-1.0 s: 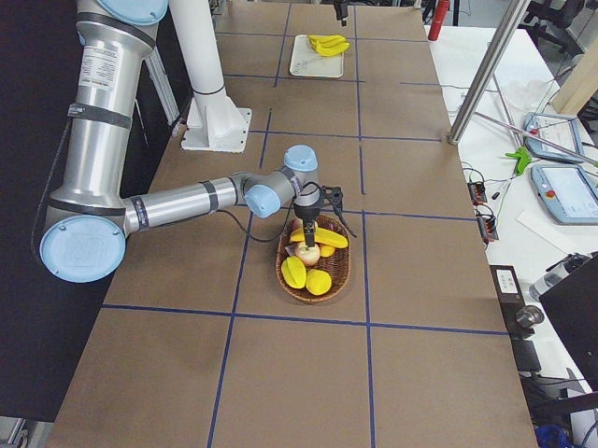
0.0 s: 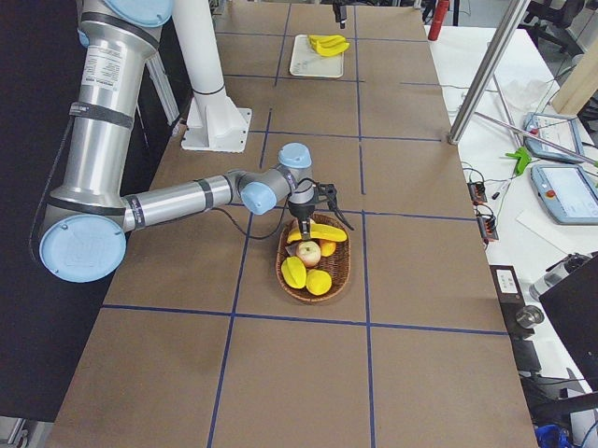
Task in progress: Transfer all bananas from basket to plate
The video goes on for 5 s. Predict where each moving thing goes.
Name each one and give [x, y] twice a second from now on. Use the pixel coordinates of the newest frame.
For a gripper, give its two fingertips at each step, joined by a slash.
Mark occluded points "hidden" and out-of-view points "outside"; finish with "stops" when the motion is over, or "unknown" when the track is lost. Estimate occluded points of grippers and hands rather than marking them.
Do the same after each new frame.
yellow banana: [318, 232] [330, 200] [342, 167] [342, 139] [338, 111] [334, 84] [330, 80] [328, 77] hidden hidden [327, 49]
robot's left gripper: [336, 25]/[341, 31] [337, 29]/[342, 34] [334, 52]/[341, 54] [334, 65]/[344, 64] [331, 74]/[342, 72] [332, 82]/[344, 80] [331, 88]/[342, 87] [334, 90]/[339, 90] [336, 88]/[340, 88] [341, 73]/[345, 74] [332, 57]/[335, 59]
robot's right gripper: [306, 232]/[307, 240] [311, 214]/[314, 223] [327, 176]/[331, 184] [333, 122]/[337, 131] [327, 92]/[329, 101] [318, 83]/[320, 92] [315, 76]/[318, 86] [315, 72]/[319, 88] [319, 73]/[324, 96] [335, 105]/[338, 129] [344, 149]/[347, 171]

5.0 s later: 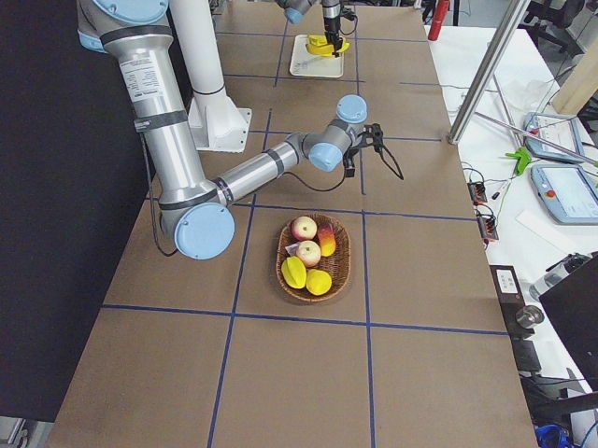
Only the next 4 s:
robot's left gripper: [332, 57]/[335, 59] [330, 55]/[333, 58] [333, 41]/[339, 48] [338, 17]/[339, 25] outside/[330, 7] outside outside outside outside
robot's right gripper: [344, 150]/[348, 173] [345, 185]/[353, 207] [345, 202]/[353, 225] [344, 226]/[354, 250] [343, 248]/[355, 274] [329, 276]/[337, 308] [310, 291]/[313, 323] stops

